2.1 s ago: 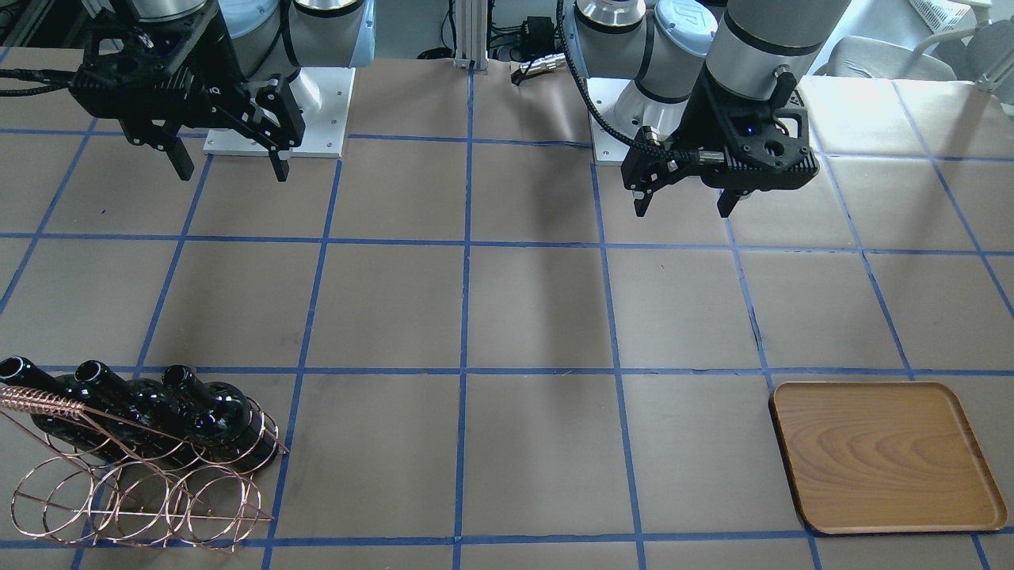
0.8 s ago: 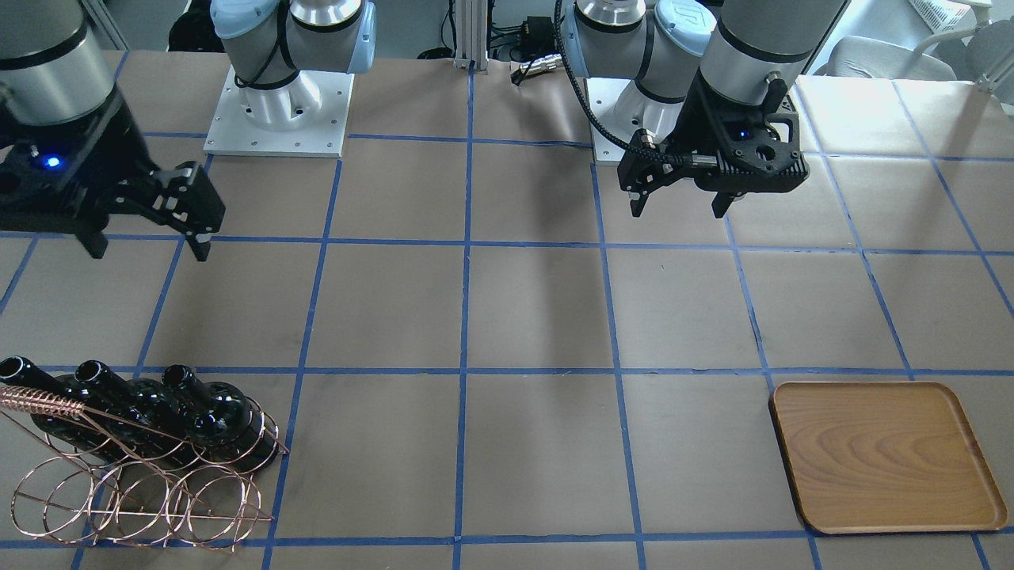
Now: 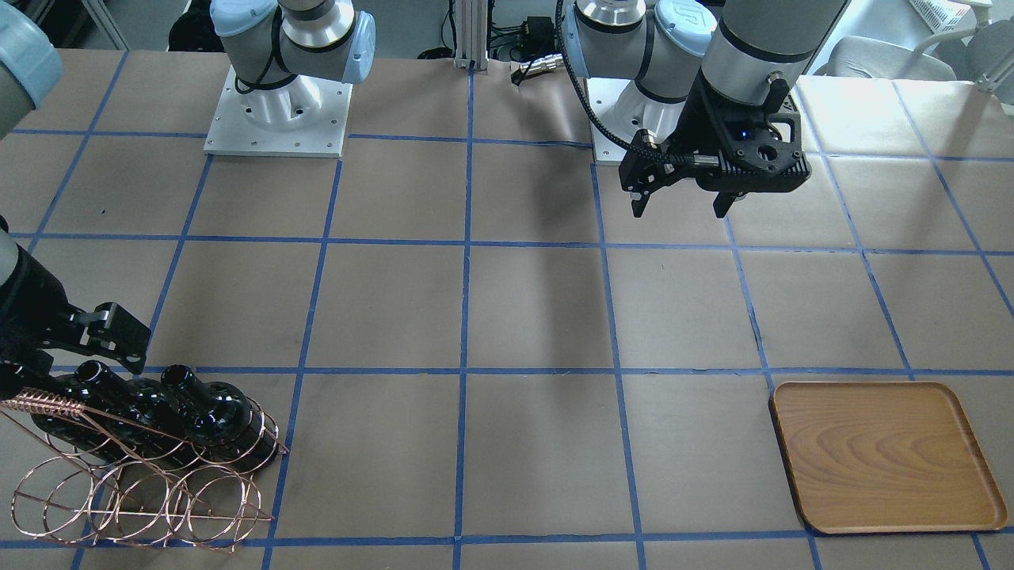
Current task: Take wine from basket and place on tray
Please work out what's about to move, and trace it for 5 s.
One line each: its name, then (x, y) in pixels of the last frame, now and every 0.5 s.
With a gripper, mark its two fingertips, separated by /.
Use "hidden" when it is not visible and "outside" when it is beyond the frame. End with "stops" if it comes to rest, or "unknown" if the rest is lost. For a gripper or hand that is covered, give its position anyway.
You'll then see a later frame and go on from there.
dark wine bottle: (139, 410) (139, 410) (139, 410) (139, 410) (132, 402) (121, 390) (123, 310) (228, 290) (351, 281) (468, 272) (506, 269)
robot's left gripper: (713, 213)/(639, 212) (713, 213)/(639, 213) (713, 213)/(639, 212) (715, 212)/(640, 212) (716, 213)/(642, 213) (716, 213)/(642, 213) (719, 213)/(644, 213) (745, 216)/(670, 217) (787, 221)/(712, 221) (838, 221)/(762, 223) (872, 222)/(796, 224)
robot's right gripper: (131, 358)/(43, 358) (135, 377)/(57, 377) (129, 384)/(80, 385) (124, 388)/(87, 388) (115, 387)/(85, 387) (76, 347)/(42, 347) (77, 254)/(42, 254) (205, 220)/(175, 218) (369, 240)/(342, 237) (476, 235)/(452, 231) (524, 232)/(501, 229)

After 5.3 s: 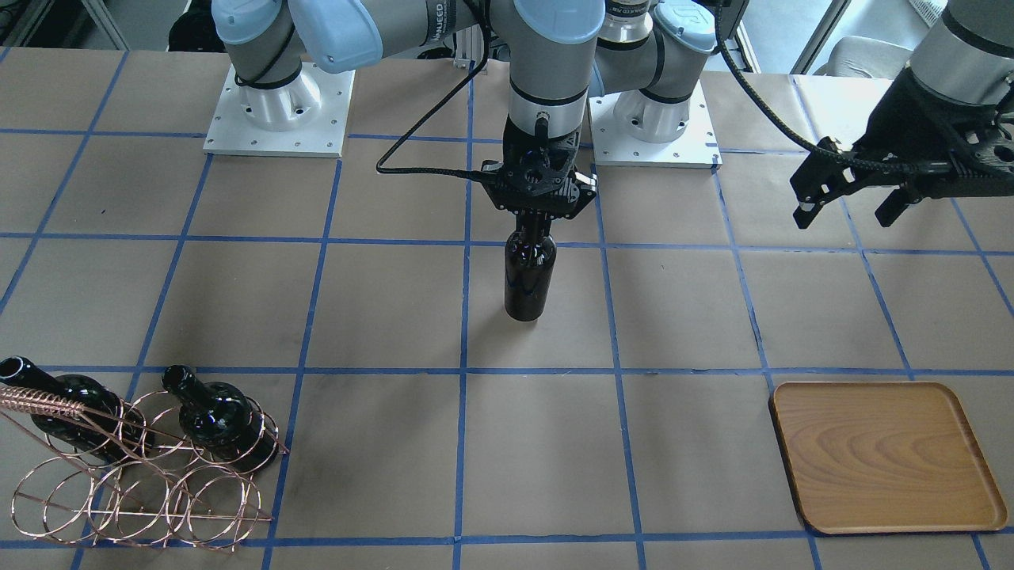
dark wine bottle: (529, 268) (537, 264) (544, 260) (561, 261) (580, 265) (584, 267) stops
robot's left gripper: (876, 222)/(800, 224) (874, 223)/(799, 225) (873, 224)/(798, 225) (871, 224)/(796, 226) (868, 225)/(793, 226) (869, 225)/(794, 226) (870, 225)/(796, 226) (870, 225)/(795, 226) (841, 227)/(766, 226) (708, 224)/(635, 223) (646, 217)/(579, 214)
robot's right gripper: (539, 230)/(517, 226) (546, 228)/(523, 224) (555, 221)/(532, 217) (573, 226)/(551, 222) (594, 225)/(571, 221) (596, 228)/(574, 224) (617, 229)/(568, 220) (622, 206)/(553, 196) (504, 188)/(428, 180) (345, 148)/(259, 144) (273, 136)/(184, 133)

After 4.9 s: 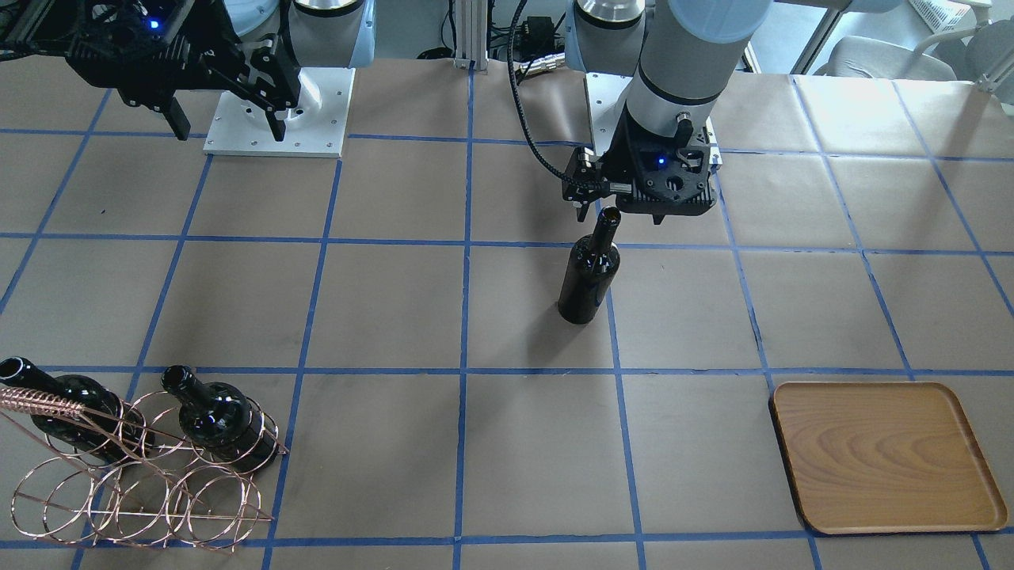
dark wine bottle: (591, 271) (591, 271) (591, 271) (591, 271) (591, 275) (622, 292) (685, 321) (773, 354) (861, 388) (904, 404) (920, 411)
robot's left gripper: (653, 219)/(584, 216) (637, 215)/(573, 212) (633, 214)/(573, 211) (620, 220)/(586, 218) (612, 223)/(592, 222) (634, 231)/(613, 230) (721, 262)/(699, 261) (851, 306)/(827, 304) (934, 332)/(909, 328) (971, 348)/(947, 344) (987, 354)/(964, 350)
robot's right gripper: (278, 135)/(189, 132) (270, 141)/(179, 138) (260, 155)/(166, 153) stops

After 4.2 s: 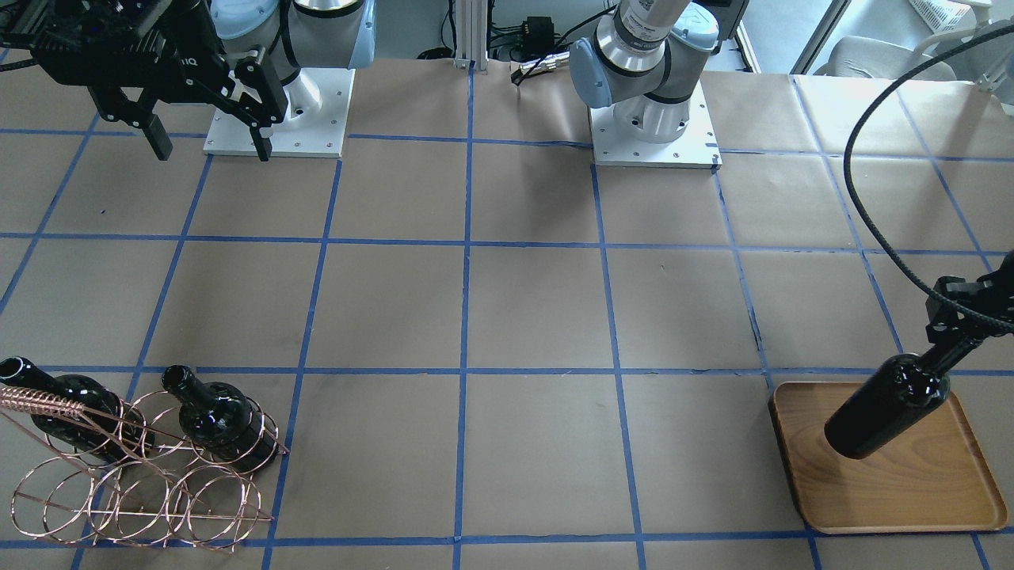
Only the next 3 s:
dark wine bottle: (895, 401) (910, 407) (925, 413) (932, 418) (930, 422) (933, 428) (936, 434)
robot's left gripper: (952, 339)/(928, 335) (979, 350)/(955, 346) (991, 358)/(967, 354) (996, 369)/(973, 365) (991, 373)/(969, 369) outside/(956, 346) (991, 302)/(915, 291)

